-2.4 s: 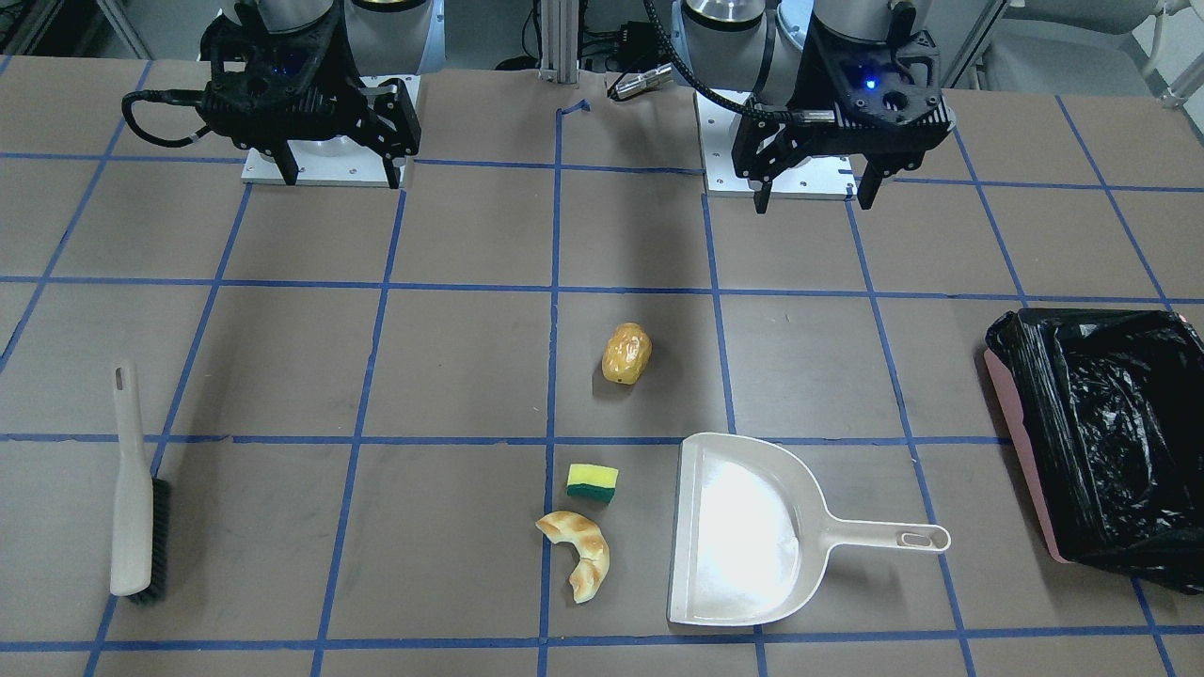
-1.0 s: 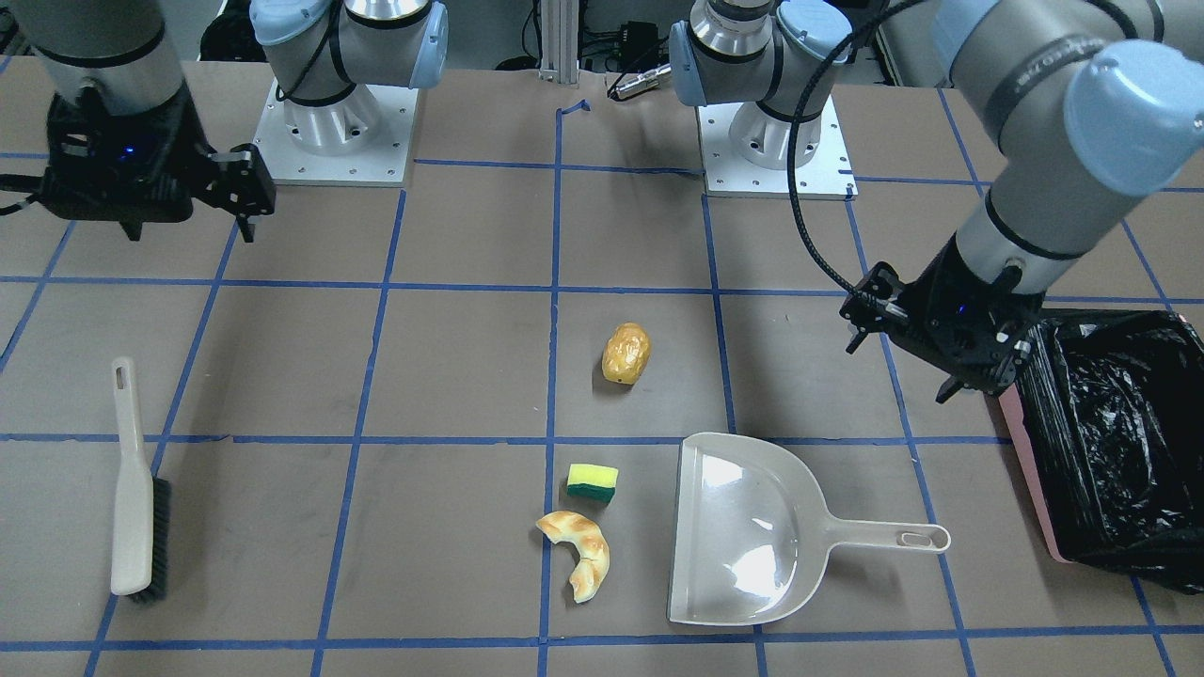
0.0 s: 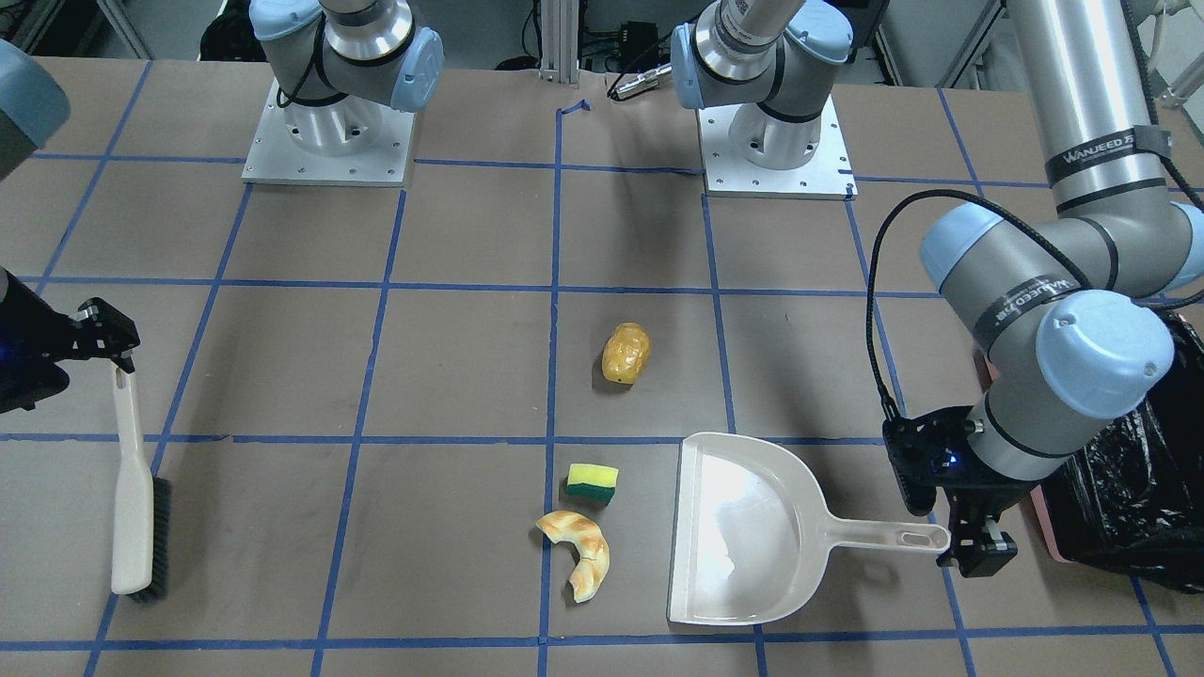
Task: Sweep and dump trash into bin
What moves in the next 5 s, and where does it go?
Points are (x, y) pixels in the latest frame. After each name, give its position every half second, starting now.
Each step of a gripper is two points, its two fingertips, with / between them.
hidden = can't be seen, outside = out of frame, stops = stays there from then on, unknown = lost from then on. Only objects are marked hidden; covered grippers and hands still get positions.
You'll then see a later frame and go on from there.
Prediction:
white hand brush: (135, 500) (135, 500) (135, 500) (135, 500) (135, 500) (137, 497) (141, 491) (242, 485) (354, 478) (467, 471) (518, 477)
robot's left gripper: (940, 561)/(914, 487) (914, 568)/(898, 504) (894, 565)/(880, 503) (884, 549)/(877, 520) (884, 545)/(878, 518) (879, 543)/(873, 516) (880, 540)/(874, 513) (883, 540)/(877, 514) (876, 540)/(870, 514) (869, 540)/(863, 513) (869, 532)/(863, 505)
robot's right gripper: (129, 369)/(36, 401) (155, 398)/(74, 430) (171, 406)/(96, 435) (172, 409)/(105, 432) (164, 413)/(119, 429) (135, 411)/(113, 417) (154, 407)/(131, 411) (316, 407)/(295, 407) (446, 386)/(427, 383) (506, 383)/(487, 380) (552, 394)/(533, 391)

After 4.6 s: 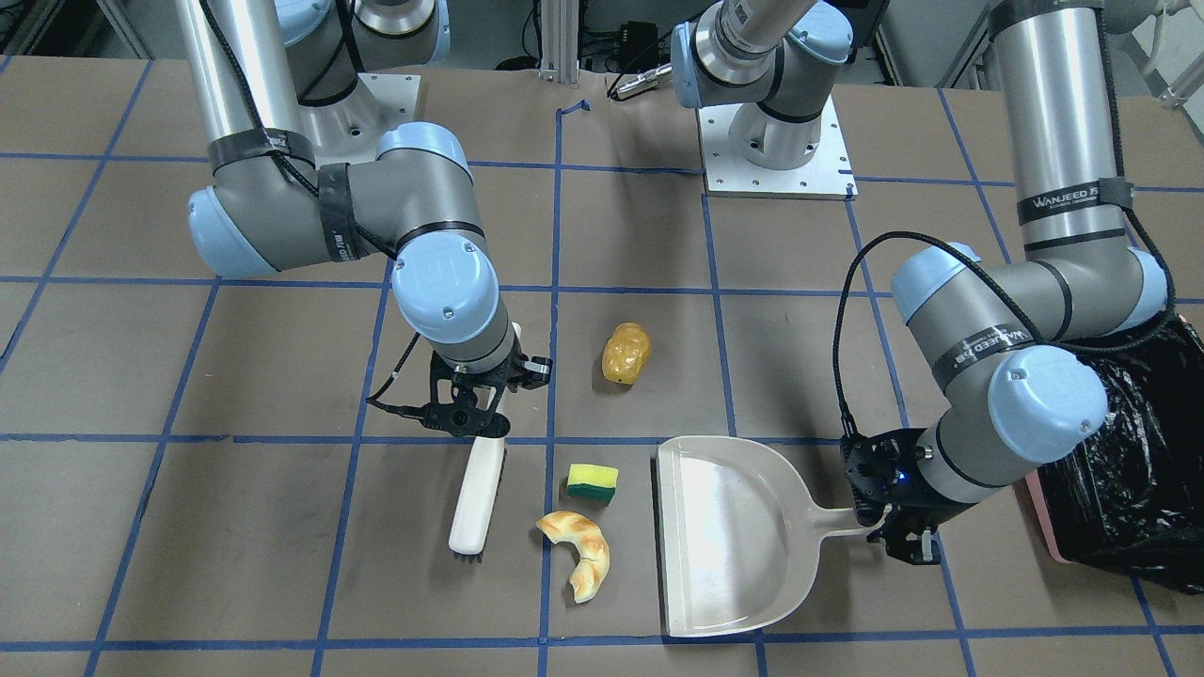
white hand brush: (484, 470) (524, 478) (580, 487) (644, 490) (699, 469) (722, 444) (662, 461) (621, 495) (581, 531) (614, 518) (651, 503)
yellow and green sponge: (593, 481) (593, 481) (625, 487) (678, 497) (726, 507) (736, 504) stops
croissant: (579, 551) (583, 552) (604, 565) (635, 579) (663, 577) (666, 572) (666, 572) (666, 572) (666, 572) (676, 567) (687, 562)
robot's right gripper: (514, 385)/(495, 382) (557, 395)/(539, 392) (611, 403)/(593, 399) (684, 409)/(666, 404) (740, 395)/(721, 390) (761, 359)/(742, 353) (700, 366)/(680, 361) (614, 417)/(594, 415) (588, 441)/(569, 440) (603, 449)/(584, 448) (642, 434)/(624, 433)

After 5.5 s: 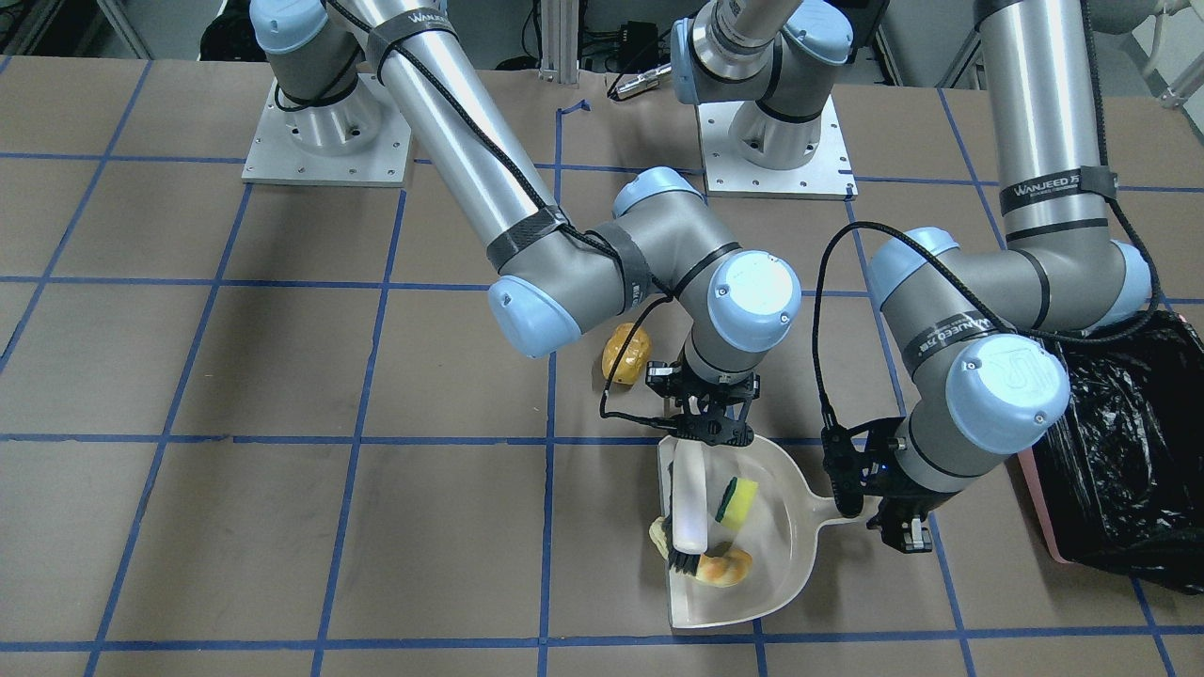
white hand brush: (690, 487) (697, 453) (682, 422) (622, 396) (571, 370) (578, 352) (584, 334) (600, 326) (630, 338) (661, 350) (685, 347)
white dustpan: (756, 527) (756, 524) (760, 514) (770, 487) (778, 459) (772, 426) (766, 394) (762, 373) stops
yellow-brown potato: (626, 354) (626, 354) (626, 354) (626, 354) (626, 354) (626, 354) (626, 354) (638, 359) (670, 376) (702, 392) (720, 396)
yellow and green sponge: (736, 500) (737, 499) (741, 490) (753, 466) (763, 440) (757, 410) (751, 379) (747, 360) (746, 361) (745, 363) (755, 363)
croissant: (698, 557) (693, 558) (695, 550) (710, 526) (722, 500) (715, 465) (708, 431) (705, 411) (710, 421) (714, 431) (720, 433)
robot's left gripper: (870, 525)/(864, 499) (871, 525)/(865, 498) (873, 520)/(867, 493) (880, 508)/(875, 481) (896, 450)/(888, 426) (876, 389)/(868, 366) (870, 371)/(865, 348) stops
robot's right gripper: (697, 402)/(679, 399) (718, 364)/(699, 361) (706, 336)/(686, 331) (645, 325)/(625, 319) (602, 292)/(584, 286) (608, 264)/(591, 258) (616, 257)/(599, 252) (618, 261)/(602, 256) (630, 273)/(614, 268) (688, 293)/(672, 288) (730, 295)/(713, 291)

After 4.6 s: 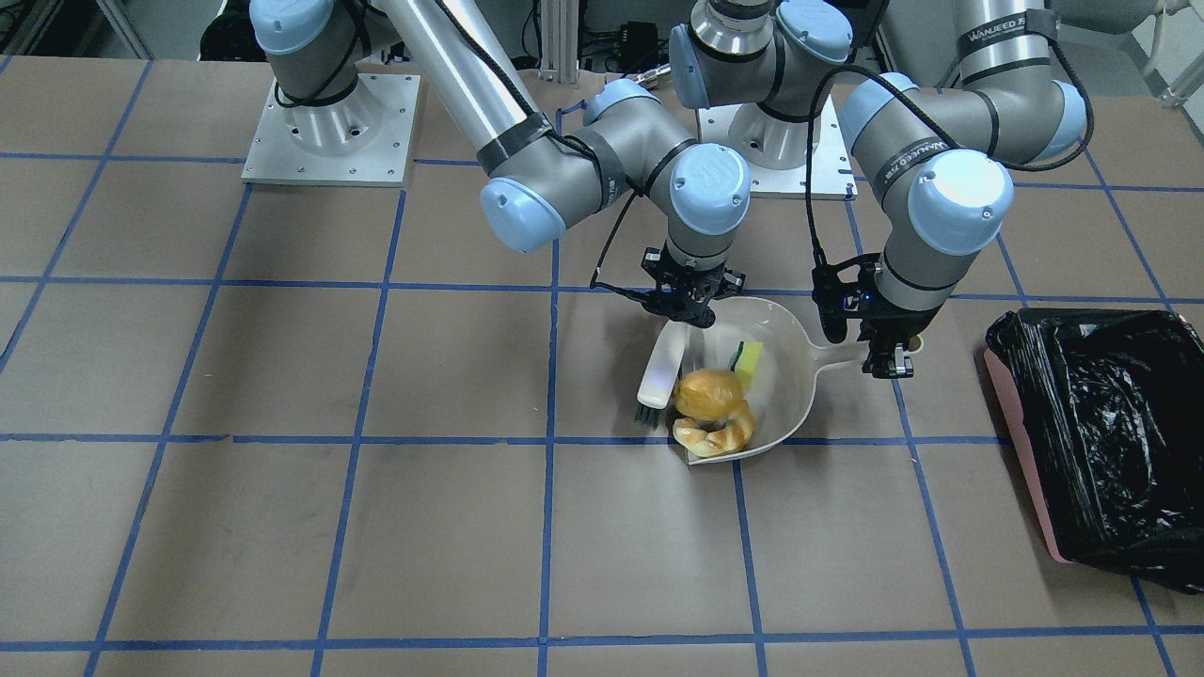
white hand brush: (666, 352) (688, 346) (706, 341) (653, 356) (586, 376) (419, 428) (256, 451) (192, 470) (141, 488) (133, 501) (133, 505)
white dustpan: (762, 374) (763, 375) (765, 376) (781, 379) (807, 380) (905, 360) (1002, 336) (1101, 334) (1180, 337) (1195, 354) (1197, 365)
yellow-brown potato: (707, 395) (722, 396) (737, 397) (753, 400) (779, 400) (877, 378) (979, 351) (1085, 348) (1172, 349) (1193, 363) (1183, 391)
yellow and green sponge: (745, 363) (757, 363) (769, 363) (787, 366) (815, 367) (913, 349) (1014, 323) (1118, 321) (1197, 320) hidden hidden
croissant: (715, 433) (721, 433) (727, 433) (747, 438) (775, 440) (873, 422) (977, 399) (1083, 398) (1170, 401) (1191, 418) (1187, 440)
robot's left gripper: (865, 371)/(860, 349) (865, 371)/(860, 349) (868, 372)/(863, 350) (872, 374)/(867, 352) (913, 381)/(907, 359) (1026, 363)/(1017, 339) (1143, 330)/(1131, 307) outside outside outside outside
robot's right gripper: (696, 296)/(679, 291) (735, 292)/(718, 288) (733, 282)/(716, 277) (703, 264)/(686, 257) (638, 304)/(620, 297) (480, 345)/(459, 339) (321, 360)/(299, 355) (234, 379)/(213, 377) (190, 397)/(169, 397) (174, 410)/(153, 410) (177, 419)/(156, 418)

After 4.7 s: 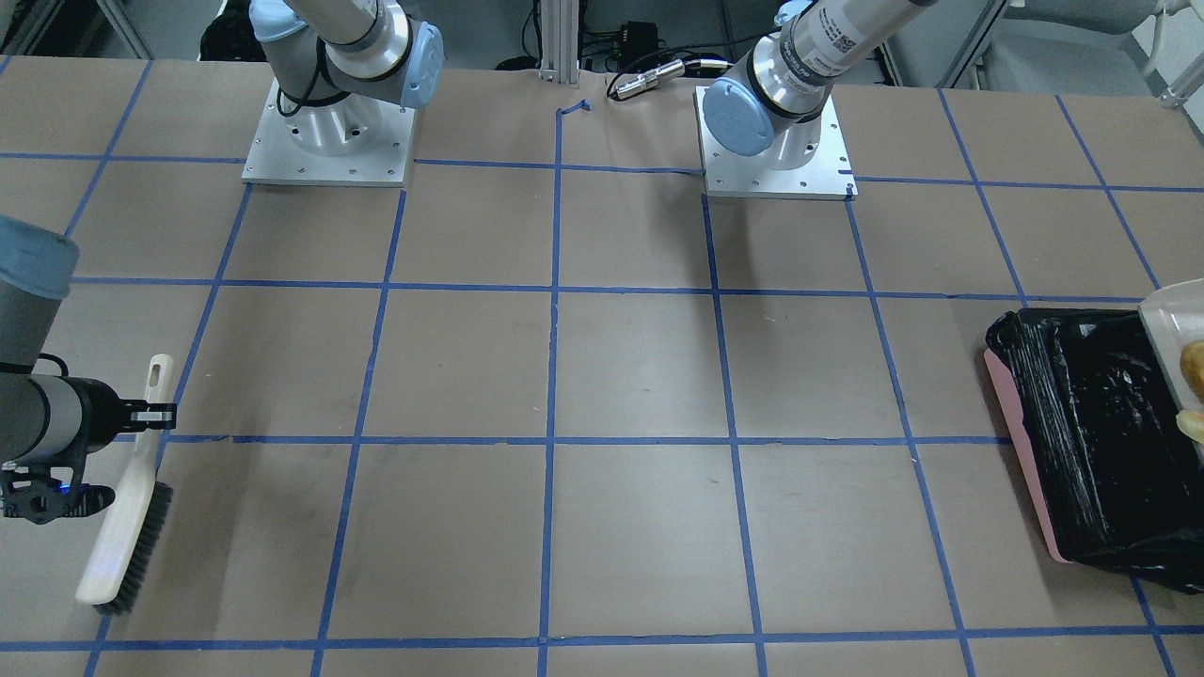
white dustpan: (1202, 361) (1194, 368) (1186, 376) (1178, 383) (1083, 398) (978, 444) (872, 497) (773, 545) stops
yellow-brown potato: (1202, 369) (1169, 408) (1137, 447) (1104, 487) stops
croissant: (1200, 425) (1177, 450) (1153, 476) (1130, 501) stops
robot's left gripper: outside outside outside outside outside (1058, 453)/(1048, 424) (967, 541)/(958, 512) (896, 549)/(889, 521) (884, 543)/(877, 516) (883, 537)/(866, 475) (813, 421)/(780, 362)
robot's right gripper: (173, 415)/(152, 415) (180, 420)/(159, 419) (185, 421)/(164, 421) (189, 421)/(160, 421) (180, 410)/(100, 409) (158, 363)/(62, 361) (242, 338)/(138, 347) (329, 331)/(227, 335) (330, 315)/(225, 318) (325, 284)/(218, 288) (327, 287)/(223, 290)

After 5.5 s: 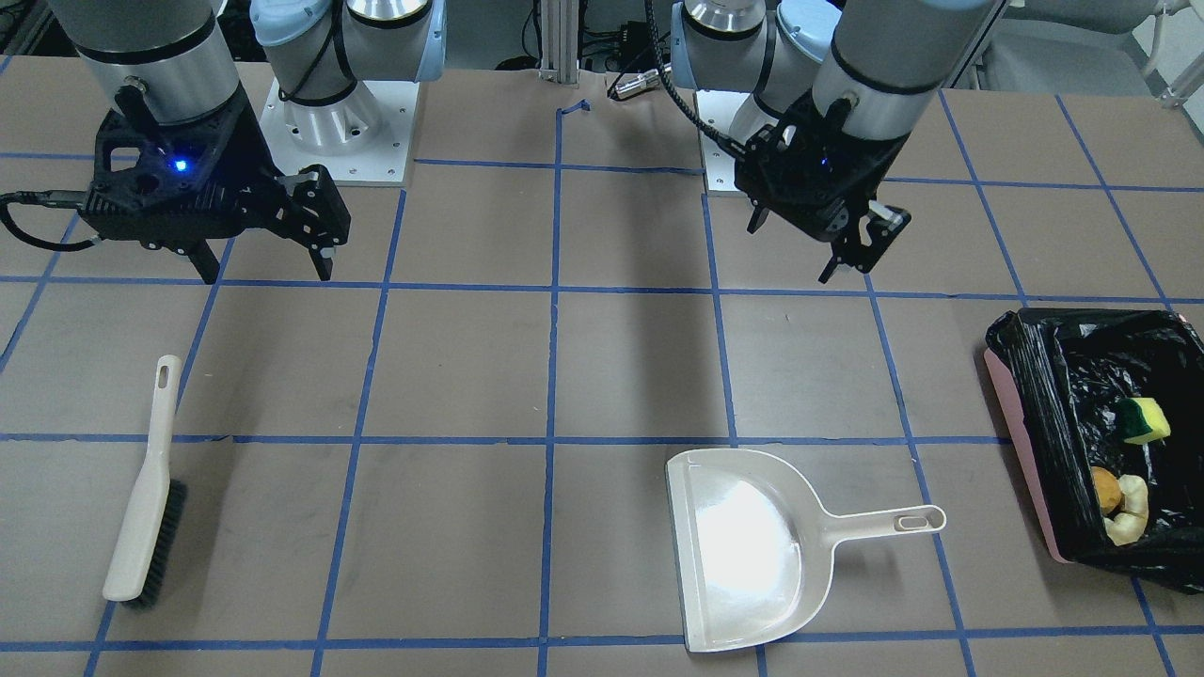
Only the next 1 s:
robot's left gripper: (821, 275)/(756, 231) (857, 209)/(761, 187) (869, 201)/(773, 190)

